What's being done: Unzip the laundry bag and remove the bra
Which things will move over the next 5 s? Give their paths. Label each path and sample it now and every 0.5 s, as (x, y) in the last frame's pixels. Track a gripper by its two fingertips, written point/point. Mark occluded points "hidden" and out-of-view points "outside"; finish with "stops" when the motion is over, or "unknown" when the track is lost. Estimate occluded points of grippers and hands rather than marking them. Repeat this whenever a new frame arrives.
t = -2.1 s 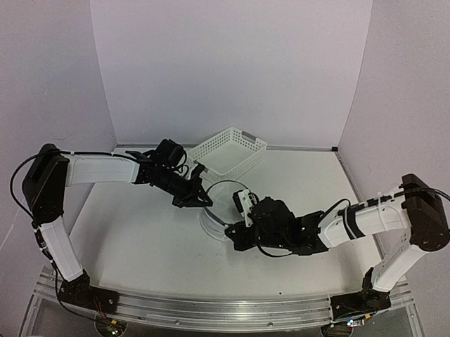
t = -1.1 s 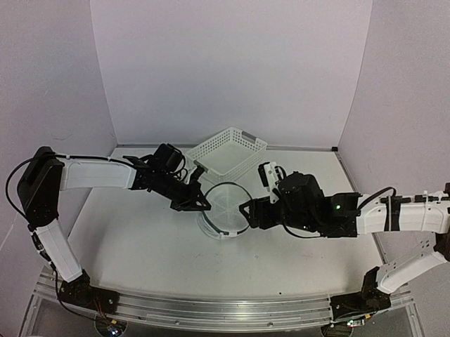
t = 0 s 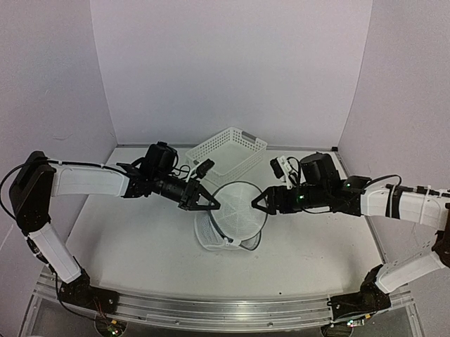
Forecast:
white mesh laundry bag: (231, 216) (232, 215) (235, 214) (234, 215) (228, 220) (227, 226) (228, 228) (226, 235) (218, 239) (211, 237) (206, 235)
navy lace bra: hidden hidden hidden hidden hidden (230, 219) (231, 220) (231, 219) (225, 217) (218, 215) (211, 212)
robot's left gripper: (219, 207)/(219, 207) (220, 206)/(220, 206) (223, 206)/(223, 205) (210, 198)/(217, 193) (197, 189)/(207, 184) (203, 205)/(214, 200) (210, 209)/(214, 208) (211, 205)/(212, 205) (210, 202)/(210, 202) (203, 191)/(203, 191) (194, 194)/(194, 193)
robot's right gripper: (253, 203)/(267, 204) (256, 206)/(259, 206) (258, 202)/(258, 202) (253, 203)/(254, 203) (241, 215)/(242, 214) (242, 229)/(243, 228) (239, 240)/(239, 238) (239, 262)/(238, 255) (256, 264)/(257, 248) (269, 244)/(281, 222) (252, 203)/(271, 189)

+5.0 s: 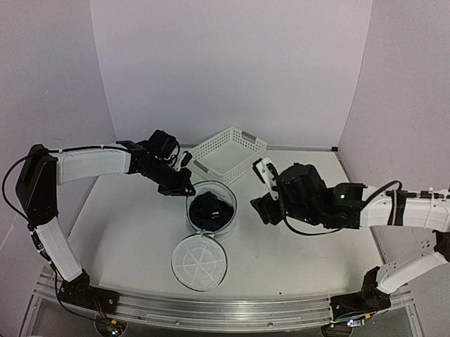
white mesh laundry bag: (205, 235) (198, 234) (193, 235) (193, 236) (193, 236) (194, 236) (195, 236) (197, 235) (200, 236) (204, 237) (207, 238)
white perforated plastic basket: (226, 157) (226, 157) (226, 157) (226, 157) (221, 157) (226, 161) (238, 170) (252, 190) (258, 207) stops
navy lace bra: (211, 211) (196, 210) (189, 212) (187, 213) (187, 213) (187, 213) (188, 212) (192, 212) (196, 213) (202, 214) (205, 215)
robot's left gripper: (194, 194)/(194, 193) (177, 193)/(178, 193) (167, 202)/(169, 202) (162, 202)/(165, 202) (162, 202)/(164, 202) (163, 204)/(164, 204) (164, 204)/(165, 204) (171, 200)/(172, 200) (181, 201)/(182, 201) (190, 201)/(190, 201) (191, 201)/(191, 201)
robot's right gripper: (252, 203)/(271, 189) (226, 174)/(248, 169) (230, 163)/(248, 166) (231, 159)/(246, 165) (235, 168)/(242, 171) (248, 173)/(249, 173) (264, 175)/(265, 175) (280, 196)/(281, 196) (288, 204)/(292, 203) (282, 190)/(293, 189) (231, 211)/(242, 201)

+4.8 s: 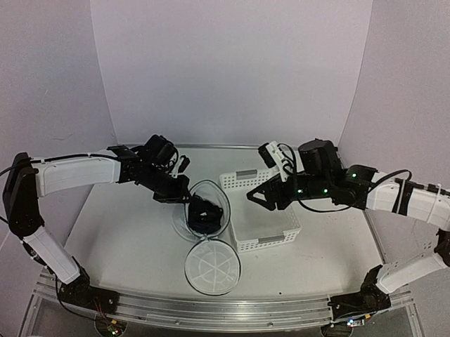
navy lace bra: (205, 215) (205, 215) (205, 215) (205, 216) (205, 217) (205, 217) (205, 217) (205, 217) (208, 215) (212, 209) (218, 197)
robot's right gripper: (249, 196)/(259, 189) (221, 233)/(227, 214) (215, 239)/(215, 218) (206, 231)/(206, 214) (205, 236)/(204, 220) (204, 240)/(203, 224) (204, 236)/(203, 224) (202, 237)/(201, 229) (203, 231)/(203, 230) (211, 215)/(211, 214) (226, 198)/(226, 197)

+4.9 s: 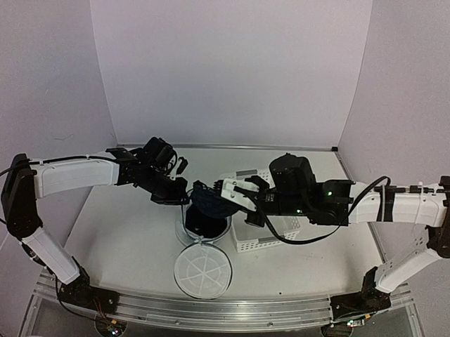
navy lace bra: (214, 200) (243, 176) (251, 179) (253, 186) stops
robot's left gripper: (188, 202)/(188, 202) (188, 202)/(188, 202) (188, 202)/(188, 202) (188, 202)/(188, 202) (188, 202)/(188, 202) (187, 203)/(188, 203) (181, 211)/(182, 211) (177, 214)/(178, 214) (173, 214)/(174, 215) (174, 210)/(175, 210) (175, 216)/(175, 216)
robot's right gripper: (223, 202)/(224, 201) (250, 177)/(251, 176) (254, 192)/(254, 191) (249, 198)/(254, 186) (246, 175)/(254, 160) (221, 211)/(224, 196) (197, 216)/(201, 204) (191, 219)/(197, 204) (189, 218)/(196, 204) (197, 226)/(205, 212) (195, 226)/(201, 216)

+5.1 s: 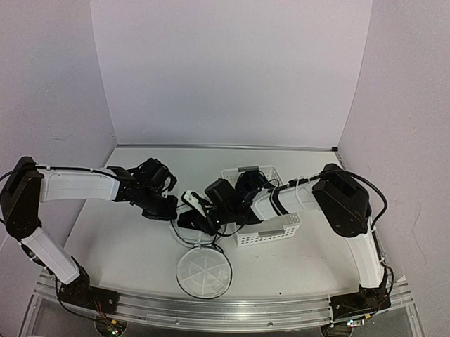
white mesh laundry bag: (202, 250) (203, 250) (204, 250) (207, 247) (211, 240) (214, 247) (214, 248) (213, 248) (209, 247) (206, 245) (204, 245)
black bra with straps: (200, 223) (201, 223) (205, 223) (209, 218) (207, 208) (211, 204) (218, 189) (254, 172) (253, 175) (260, 194) (263, 205)
robot's left gripper: (175, 217)/(175, 217) (175, 217)/(176, 217) (176, 215)/(177, 215) (182, 212)/(182, 212) (184, 213)/(185, 213) (185, 213)/(185, 213) (185, 214)/(185, 214) (184, 214)/(184, 214) (180, 213)/(180, 213) (178, 208)/(178, 209) (176, 209)/(176, 209)
robot's right gripper: (196, 224)/(200, 218) (199, 222)/(200, 222) (207, 228)/(208, 227) (206, 215)/(207, 214) (207, 194)/(207, 193) (219, 160)/(220, 159) (232, 140)/(232, 139) (253, 98)/(254, 97) (263, 104)/(264, 103) (266, 141)/(267, 141) (266, 166)/(267, 166)

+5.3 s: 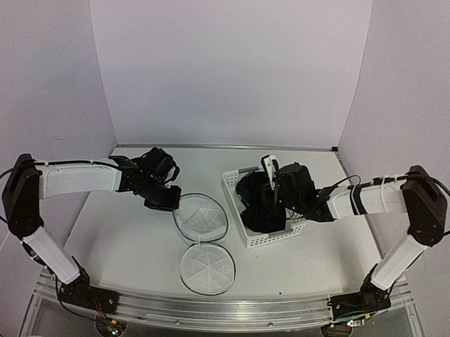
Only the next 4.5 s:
white mesh laundry bag: (204, 244) (204, 243) (204, 242) (203, 243) (199, 244) (193, 244) (191, 244) (187, 246) (190, 243) (201, 231)
robot's left gripper: (176, 207)/(177, 207) (177, 207)/(178, 207) (180, 203)/(180, 203) (180, 204)/(181, 204) (166, 209)/(166, 209) (158, 211)/(159, 211) (158, 211)/(159, 211) (158, 211)/(159, 211) (158, 212)/(158, 211) (154, 210)/(167, 205)
robot's right gripper: (260, 189)/(267, 186) (258, 191)/(273, 183) (264, 214)/(276, 204) (246, 250)/(256, 243) (218, 255)/(233, 249) (207, 255)/(223, 249) (205, 259)/(220, 254) (211, 258)/(211, 258) (213, 247)/(213, 247) (226, 229)/(226, 229)

